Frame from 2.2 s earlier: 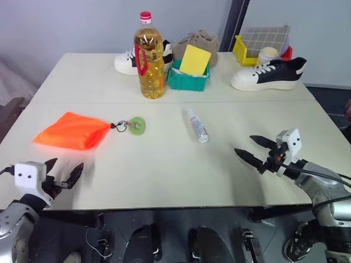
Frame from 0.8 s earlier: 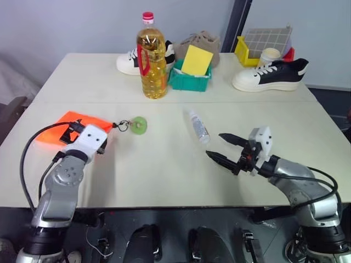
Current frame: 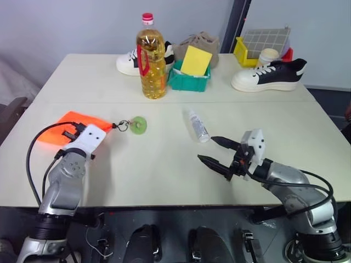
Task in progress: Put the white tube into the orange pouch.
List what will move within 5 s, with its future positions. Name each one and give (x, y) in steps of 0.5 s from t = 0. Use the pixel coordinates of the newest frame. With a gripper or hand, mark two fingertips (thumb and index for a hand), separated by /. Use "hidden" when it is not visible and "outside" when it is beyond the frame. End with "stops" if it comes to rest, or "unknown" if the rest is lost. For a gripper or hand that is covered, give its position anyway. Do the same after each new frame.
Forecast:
orange drawstring pouch: (76, 130) (84, 130) (127, 135) (142, 141) (137, 145) (133, 146) (132, 146) (130, 146) (131, 146) (134, 146) (144, 143)
white tube: (199, 127) (199, 127) (199, 127) (199, 127) (199, 127) (198, 126) (198, 126) (198, 126) (177, 152) (166, 161) (160, 153)
green ring charm: (139, 125) (139, 125) (154, 128) (163, 132) (166, 134) (166, 135) stops
left gripper: (86, 130)/(100, 140) (100, 131)/(104, 134) (148, 130)/(150, 134) (152, 134)/(155, 138) (133, 141)/(136, 144) (129, 144)/(132, 145) (131, 141)/(134, 143) (132, 141)/(134, 143) (134, 140)/(137, 143) (139, 142)/(142, 145) (156, 143)/(159, 146)
right gripper: (197, 155)/(210, 138) (196, 155)/(209, 138) (194, 155)/(207, 137) (193, 151)/(207, 135) (192, 143)/(209, 131) (191, 137)/(209, 128) (191, 133)/(207, 128) (194, 133)/(206, 130) (180, 164)/(190, 152) (170, 173)/(179, 160) (163, 161)/(172, 149)
human hand: (346, 115)/(349, 121) (344, 115)/(347, 122) (343, 115)/(346, 122) (344, 115)/(347, 122) (344, 115)/(347, 121) (344, 114)/(346, 121) (343, 114)/(345, 120) (341, 112)/(343, 118) (340, 110)/(337, 111) (347, 117)/(347, 122) outside

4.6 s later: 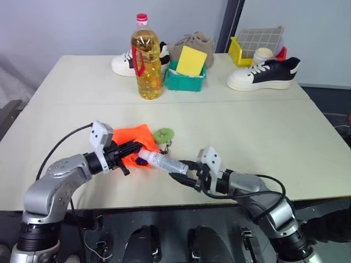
orange drawstring pouch: (135, 146) (146, 142) (145, 143) (142, 147) (141, 150) (141, 153) stops
white tube: (164, 162) (160, 151) (151, 148) (148, 148) hidden hidden hidden hidden hidden hidden hidden
green ring charm: (163, 136) (163, 136) (164, 136) (164, 136) (164, 136) (164, 136) (177, 133) (186, 127) (186, 118) (185, 117) (184, 115)
left gripper: (140, 142)/(143, 145) (160, 143)/(163, 146) (158, 144)/(161, 147) (144, 146)/(152, 154) (128, 145)/(140, 158) (118, 141)/(132, 155) (124, 138)/(139, 152) (151, 133)/(162, 151) (167, 134)/(176, 156) (168, 134)/(179, 156) (168, 136)/(178, 159)
right gripper: (168, 174)/(178, 161) (162, 158)/(170, 146) (151, 159)/(166, 144) (160, 162)/(174, 144) (164, 145)/(179, 131) (165, 134)/(175, 128) (182, 130)/(185, 128) (191, 124)/(197, 122) (191, 115)/(199, 113) (190, 113)/(197, 111) (188, 112)/(196, 110)
human hand: (348, 118)/(350, 124) outside (333, 102)/(330, 103) (339, 110)/(339, 114) (344, 115)/(346, 121) (343, 111)/(342, 113) (342, 111)/(338, 111) (344, 122)/(346, 127) (342, 116)/(341, 118) (331, 104)/(329, 105) (335, 113)/(332, 115)

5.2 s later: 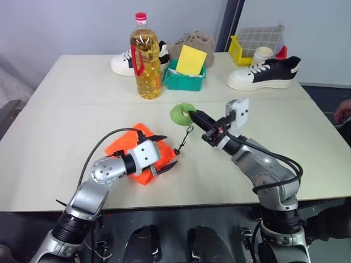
orange drawstring pouch: (140, 154) (139, 154) (139, 154) (139, 154) (139, 154) (139, 155) (144, 153) (149, 150) stops
green ring charm: (183, 115) (181, 115) (179, 115) (180, 116) (179, 116) (179, 116) (192, 115) (207, 115) (217, 120) (218, 138) (217, 139)
left gripper: (168, 137)/(178, 161) (169, 137)/(181, 159) (172, 140)/(184, 163) (173, 151)/(177, 155) (174, 147)/(178, 153) (174, 141)/(181, 155) (164, 136)/(172, 148) (152, 130)/(161, 139) (145, 127)/(154, 136) (144, 130)/(154, 139) (144, 139)/(154, 161)
right gripper: (188, 112)/(196, 110) (186, 112)/(194, 110) (184, 113)/(192, 111) (184, 113)/(192, 111) (184, 112)/(192, 111) (184, 113)/(192, 111) (197, 113)/(203, 112) (212, 114)/(217, 112) (219, 120)/(224, 117) (209, 139)/(219, 129) (187, 148)/(196, 138)
human hand: (338, 119)/(335, 121) (334, 115)/(331, 116) (326, 106)/(322, 107) (327, 112)/(323, 111) (340, 121)/(337, 121) (332, 112)/(329, 110) (333, 115)/(329, 114) (337, 121)/(334, 119) (340, 121)/(337, 120) (332, 112)/(329, 111) (332, 118)/(328, 117)

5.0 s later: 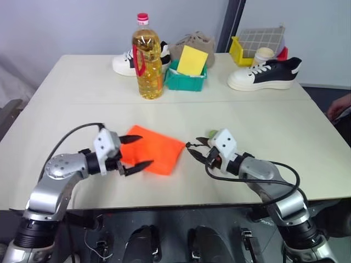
orange drawstring pouch: (151, 150) (147, 150) (145, 149) (146, 151) (146, 152) (144, 151) (136, 150) stops
green ring charm: (217, 139) (215, 139) (215, 139) (216, 140) (216, 140) (215, 139) (200, 149) (191, 155) (194, 153) (198, 133) (189, 129)
left gripper: (143, 137)/(154, 161) (161, 160)/(163, 170) (141, 161)/(141, 165) (126, 156)/(127, 161) (152, 161)/(153, 181) (160, 167)/(160, 179) (134, 164)/(135, 168) (121, 157)/(127, 172) (125, 143)/(133, 157) (140, 144)/(148, 159) (148, 148)/(155, 164)
right gripper: (187, 148)/(196, 138) (192, 147)/(201, 137) (196, 146)/(206, 137) (197, 147)/(207, 138) (197, 149)/(207, 140) (197, 149)/(206, 140) (197, 148)/(207, 140) (188, 170)/(198, 150) (192, 160)/(196, 154) (194, 141)/(198, 137) (186, 137)/(191, 132)

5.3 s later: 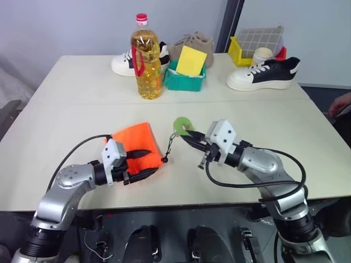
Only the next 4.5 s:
green ring charm: (183, 127) (177, 124) (170, 122) (164, 119) (161, 120) (160, 120) (159, 121) (159, 121) (173, 110) (190, 96)
left gripper: (152, 151)/(159, 168) (150, 148)/(161, 163) (149, 150)/(163, 162) (148, 151)/(165, 162) (150, 151)/(167, 160) (151, 147)/(168, 155) (151, 145)/(169, 153) (156, 147)/(165, 150) (154, 152)/(159, 155) (150, 157)/(154, 161)
right gripper: (180, 135)/(185, 130) (173, 133)/(179, 128) (166, 130)/(172, 125) (160, 128)/(165, 123) (157, 129)/(163, 124) (156, 129)/(161, 124) (155, 130)/(161, 125) (155, 130)/(161, 125) (170, 118)/(175, 113) (188, 102)/(194, 97)
human hand: (332, 116)/(329, 115) (331, 116)/(327, 115) (330, 116)/(326, 115) (328, 116)/(324, 115) (325, 114)/(321, 112) (325, 114)/(321, 112) (325, 114)/(321, 112) (325, 114)/(321, 111) (327, 113)/(323, 111) (329, 113)/(325, 111)

